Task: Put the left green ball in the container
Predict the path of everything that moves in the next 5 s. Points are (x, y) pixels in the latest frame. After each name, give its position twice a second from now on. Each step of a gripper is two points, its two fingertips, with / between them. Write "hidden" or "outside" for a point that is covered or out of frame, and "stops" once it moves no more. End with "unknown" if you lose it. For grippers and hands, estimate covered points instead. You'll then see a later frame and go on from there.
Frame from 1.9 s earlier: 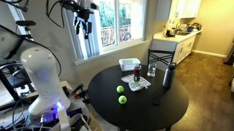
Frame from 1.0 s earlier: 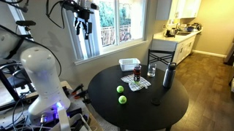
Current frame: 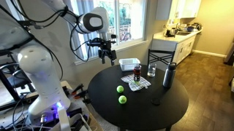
gripper: (113, 66)/(104, 64) (122, 72)/(113, 71) (129, 73)/(120, 72) (131, 75)/(122, 75) (130, 73)/(121, 73) (130, 74)/(121, 74) (125, 82)/(117, 81) (125, 84)/(117, 82) (123, 87)/(116, 85) stops

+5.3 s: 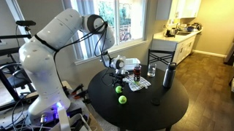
green tennis ball: (119, 90) (119, 89) (119, 88) (121, 84) (123, 81) (125, 74) (128, 70) (131, 67) (132, 65) (133, 64) (136, 65)
gripper: (122, 91)/(114, 88) (122, 93)/(115, 90) (123, 90)/(116, 88) (122, 90)/(116, 89) (125, 84)/(120, 83) (129, 74)/(123, 74) (132, 70)/(127, 69) (134, 67)/(129, 67) (135, 65)/(130, 65) (136, 64)/(131, 64) (138, 65)/(133, 65)

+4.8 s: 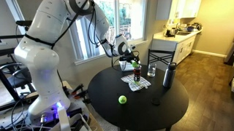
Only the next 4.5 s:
green tennis ball: (135, 64) (137, 65) (136, 64) (136, 63) (137, 63) (137, 63) (137, 71) (137, 76) stops

